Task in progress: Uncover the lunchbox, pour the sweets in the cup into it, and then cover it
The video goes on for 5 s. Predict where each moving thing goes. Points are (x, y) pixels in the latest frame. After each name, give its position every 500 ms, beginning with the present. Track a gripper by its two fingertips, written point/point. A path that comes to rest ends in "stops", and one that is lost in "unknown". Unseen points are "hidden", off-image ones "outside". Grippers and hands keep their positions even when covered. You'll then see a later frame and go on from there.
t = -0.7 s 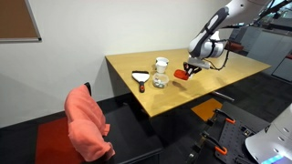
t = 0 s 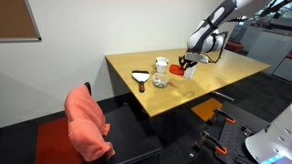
red lunchbox lid: (177, 70) (171, 69) (166, 70) (165, 72) (164, 72) (163, 72) (162, 73) (162, 75) stops
gripper: (184, 70)/(181, 69) (178, 69)/(175, 68) (174, 70)/(170, 69) (173, 71)/(170, 71) (172, 71)/(169, 70) (171, 72)/(168, 71) (169, 74)/(166, 74) stops

